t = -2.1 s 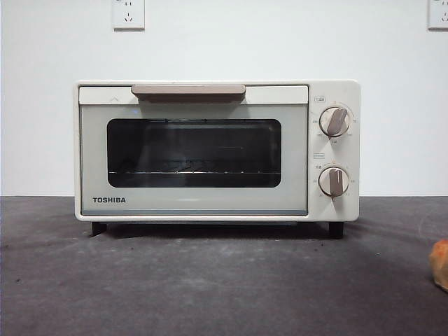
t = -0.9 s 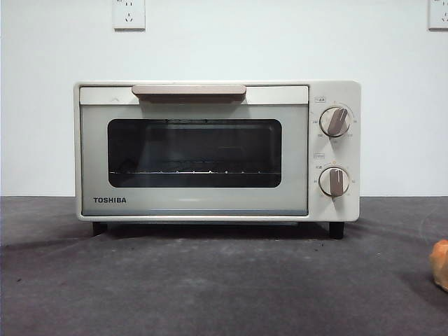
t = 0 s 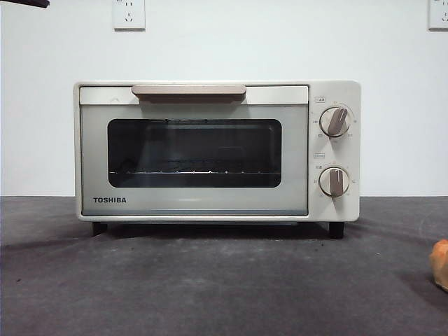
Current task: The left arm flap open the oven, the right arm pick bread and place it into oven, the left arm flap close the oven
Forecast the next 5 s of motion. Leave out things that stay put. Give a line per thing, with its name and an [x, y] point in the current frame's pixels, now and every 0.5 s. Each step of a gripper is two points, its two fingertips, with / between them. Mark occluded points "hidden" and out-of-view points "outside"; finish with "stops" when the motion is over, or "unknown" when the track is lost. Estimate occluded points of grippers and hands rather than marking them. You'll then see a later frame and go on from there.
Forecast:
golden bread roll: [442, 265] [442, 265] [442, 265] [442, 265] [442, 265] [445, 211] hidden hidden hidden hidden hidden
left gripper: [46, 7]/[49, 3] [40, 18]/[43, 13] [37, 22]/[41, 18] [32, 29]/[36, 25] [31, 30]/[35, 26] [41, 25]/[45, 21] [54, 37]/[58, 32] [88, 27]/[93, 24] [144, 39]/[150, 35] [167, 77]/[173, 73] [167, 87]/[174, 84]
right gripper: outside outside outside [440, 252]/[447, 242] [447, 292]/[447, 274] outside outside outside outside outside outside

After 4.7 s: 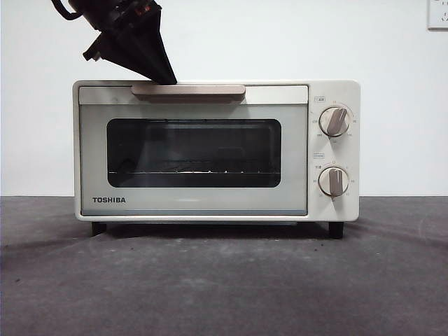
golden bread roll: hidden hidden hidden hidden hidden hidden hidden [404, 18] [256, 106] [241, 132] [236, 150]
oven door with window and brown handle: [194, 150] [194, 150] [192, 150] [189, 155] [184, 173] [183, 191] [182, 231] [182, 236] stops
left gripper: [169, 87]/[176, 84] [166, 88]/[172, 84] [164, 93]/[170, 90] [156, 110]/[162, 106] [135, 160]/[142, 154] [138, 190]/[146, 183] [114, 197]/[123, 190] [80, 72]/[90, 65] outside outside outside
right gripper: outside outside outside outside outside outside outside outside [249, 81]/[274, 104] [236, 113]/[258, 132] [219, 125]/[257, 155]

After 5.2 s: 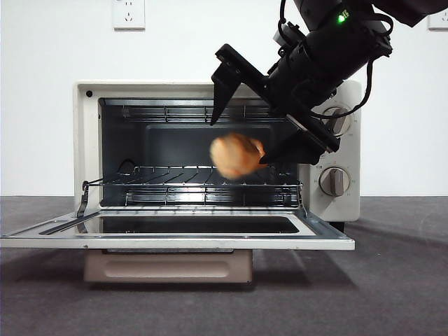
golden bread roll: [237, 155] [241, 158] [241, 158] [241, 158] [241, 157] [243, 147] [241, 152] stops
oven door with window and brown handle: [182, 236] [182, 236] [182, 236] [182, 236] [183, 235] [185, 190] [195, 151] stops
left gripper: outside outside outside outside [3, 271]/[8, 265] [43, 232]/[49, 226] [102, 124]/[104, 120] [97, 35]/[99, 32] outside outside outside
right gripper: [211, 125]/[260, 162] [214, 92]/[267, 136] [237, 15]/[307, 75] outside outside outside outside outside outside outside outside

